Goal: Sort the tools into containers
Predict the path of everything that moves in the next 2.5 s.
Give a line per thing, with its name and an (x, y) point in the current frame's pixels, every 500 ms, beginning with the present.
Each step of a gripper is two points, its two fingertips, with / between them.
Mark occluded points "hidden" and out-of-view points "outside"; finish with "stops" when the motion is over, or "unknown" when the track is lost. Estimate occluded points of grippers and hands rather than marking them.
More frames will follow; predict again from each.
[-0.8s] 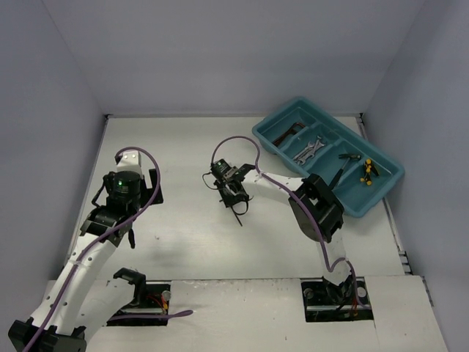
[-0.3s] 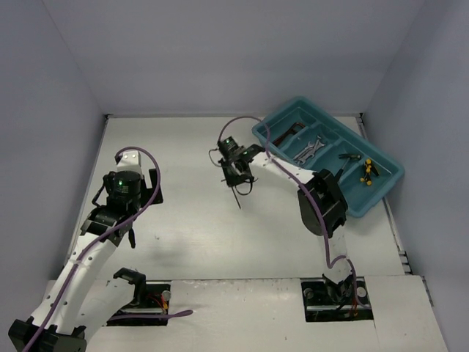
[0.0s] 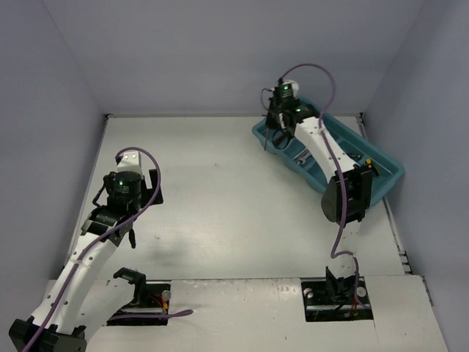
dark hex key: (267, 132) (283, 136) stops
robot's left gripper: (127, 193)/(154, 189) (127, 193)/(153, 189) (125, 192)/(152, 188) (119, 188)/(147, 183) (109, 188)/(139, 184) (103, 185)/(134, 181)
robot's right gripper: (267, 126)/(267, 126) (282, 129)/(285, 130) (290, 114)/(305, 119) (339, 139)/(371, 147) (359, 169)/(392, 179) (362, 173)/(396, 182)

